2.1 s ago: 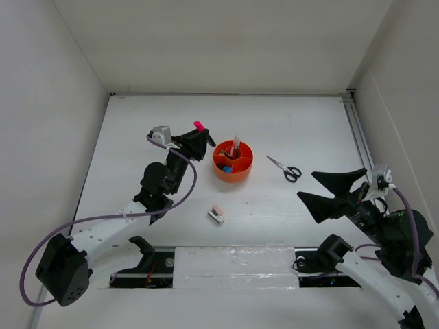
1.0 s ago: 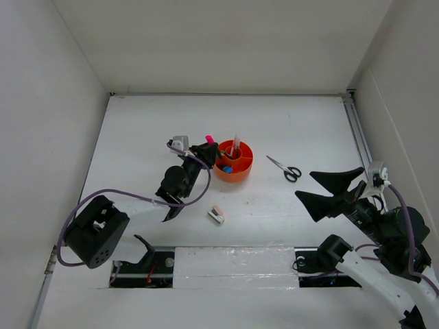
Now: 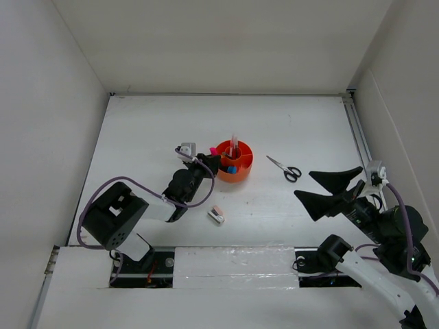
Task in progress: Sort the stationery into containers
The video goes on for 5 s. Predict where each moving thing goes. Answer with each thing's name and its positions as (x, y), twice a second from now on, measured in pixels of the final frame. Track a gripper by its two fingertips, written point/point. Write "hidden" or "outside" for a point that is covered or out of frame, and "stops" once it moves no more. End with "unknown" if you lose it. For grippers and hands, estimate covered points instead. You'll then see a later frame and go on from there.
pink-capped highlighter: (219, 159) (223, 164) (228, 169) stops
small pink stapler: (216, 215) (216, 215) (216, 215) (216, 215) (216, 215) (216, 215) hidden hidden hidden hidden (259, 145)
robot's left gripper: (214, 154)/(218, 154) (213, 153)/(223, 154) (201, 144)/(219, 146) (171, 163)/(184, 153) (165, 181)/(187, 168) (156, 176)/(180, 166) (153, 174)/(178, 164) (153, 175)/(177, 165) (153, 175)/(177, 165) (150, 175)/(174, 164) (148, 176)/(172, 164)
robot's right gripper: (295, 189)/(309, 171) (294, 188)/(308, 171) (292, 184)/(307, 169) (275, 182)/(291, 171) (236, 212)/(252, 199) (217, 223)/(234, 209) (208, 221)/(223, 208) (210, 221)/(223, 211) (213, 218)/(220, 213) (216, 212)/(222, 207) (257, 144)/(265, 143)

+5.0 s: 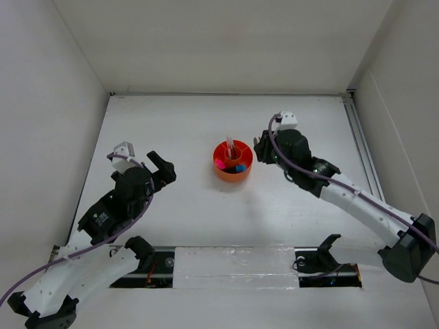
small pink stapler: (259, 145) (261, 145) (255, 147) (263, 138) (275, 133) (264, 140) (257, 146) (252, 149) (249, 152) (248, 154) (247, 157)
robot's left gripper: (148, 176)/(172, 164) (148, 176)/(172, 164) (146, 175)/(170, 163) (157, 161)/(180, 146) (173, 130)/(195, 113) (167, 156)/(190, 139) (172, 155)/(196, 141) (175, 155)/(199, 143) (173, 158)/(197, 147) (172, 159)/(195, 148) (172, 162)/(195, 151)
robot's right gripper: (255, 147)/(263, 146) (258, 146)/(266, 146) (253, 147)/(261, 147) (259, 139)/(266, 139) (273, 132)/(280, 133) (262, 141)/(269, 143) (252, 145)/(260, 147) (250, 146)/(258, 148) (246, 150)/(254, 151) (244, 152)/(252, 153) (245, 156)/(253, 158)

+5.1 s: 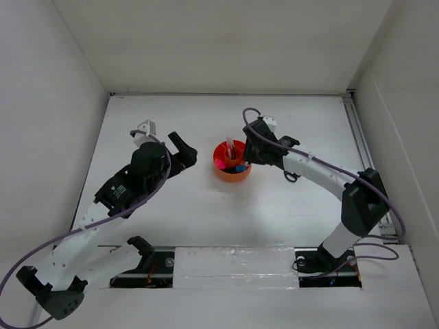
robot's left gripper: (172, 162)/(195, 151) (171, 162)/(194, 152) (171, 164)/(195, 154) (171, 164)/(195, 155) (172, 164)/(196, 156) (172, 164)/(196, 156) (172, 164)/(196, 156) (172, 164)/(195, 156) (171, 164)/(195, 156) (175, 165)/(200, 157) (179, 151)/(204, 143)
robot's right gripper: (245, 156)/(253, 158) (245, 156)/(253, 158) (245, 157)/(253, 158) (244, 156)/(252, 158) (244, 156)/(252, 157) (244, 156)/(252, 158) (243, 156)/(253, 158) (241, 156)/(256, 159) (242, 151)/(258, 154) (274, 144)/(290, 151) (299, 169)/(312, 178)

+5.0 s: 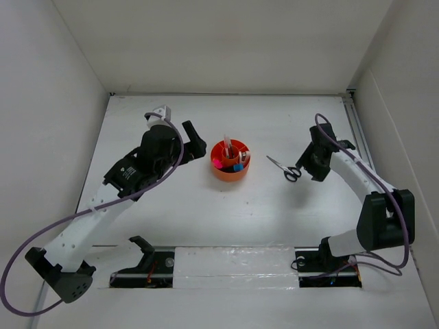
black-handled scissors: (286, 169) (286, 169) (286, 169) (286, 169) (286, 169) (286, 169) (284, 168) (283, 159) (278, 121) (258, 118) (245, 118)
robot's left gripper: (179, 151)/(205, 144) (178, 154)/(204, 147) (179, 156)/(205, 150) (180, 159)/(205, 153) (180, 161)/(206, 155) (180, 161)/(206, 156) (180, 160)/(206, 155) (182, 160)/(207, 156) (210, 124)/(235, 120) (225, 114)/(248, 113) (226, 111)/(245, 110)
robot's right gripper: (300, 170)/(313, 178) (306, 178)/(317, 184) (302, 169)/(314, 173) (299, 165)/(308, 166) (297, 169)/(306, 169) (297, 173)/(304, 174) (297, 174)/(297, 174) (296, 167)/(296, 167) (290, 133)/(290, 133) (265, 135)/(265, 135) (254, 135)/(254, 135)

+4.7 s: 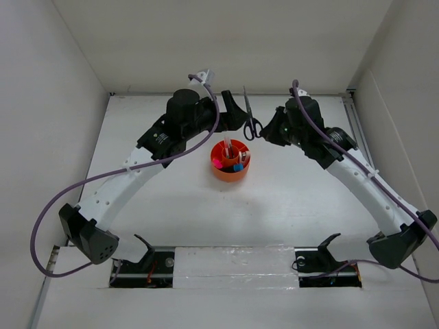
black-handled scissors: (250, 117) (241, 119) (240, 119) (238, 117) (233, 108) (227, 98) (228, 103) (232, 115) (233, 122) (233, 126) (233, 130)
robot's left gripper: (225, 115)/(247, 115) (229, 108)/(244, 107) (238, 107)/(240, 107) (239, 106)/(240, 106) (240, 104)/(241, 104) (232, 83)/(232, 83) (235, 95)/(235, 95) (237, 109)/(237, 109) (237, 115)/(237, 115) (237, 119)/(237, 120) (238, 123)/(238, 123)
robot's right gripper: (262, 132)/(262, 132) (253, 135)/(253, 135) (249, 133)/(249, 133) (248, 130)/(250, 131) (264, 119)/(277, 122) (275, 136)/(288, 138) (281, 147)/(295, 149) stops

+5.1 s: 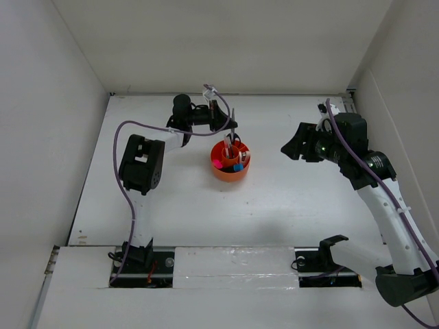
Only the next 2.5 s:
black-handled scissors: (233, 131) (234, 136) (231, 142) stops
robot's left gripper: (238, 124)/(238, 124) (238, 129)/(238, 130) (237, 134)/(237, 135) (233, 124)/(236, 129) (219, 110)/(231, 114) (126, 95)/(152, 79)
robot's right gripper: (282, 149)/(296, 149) (282, 149)/(296, 149) (281, 149)/(295, 150) (280, 149)/(295, 150) (283, 145)/(300, 145) (310, 120)/(339, 121)

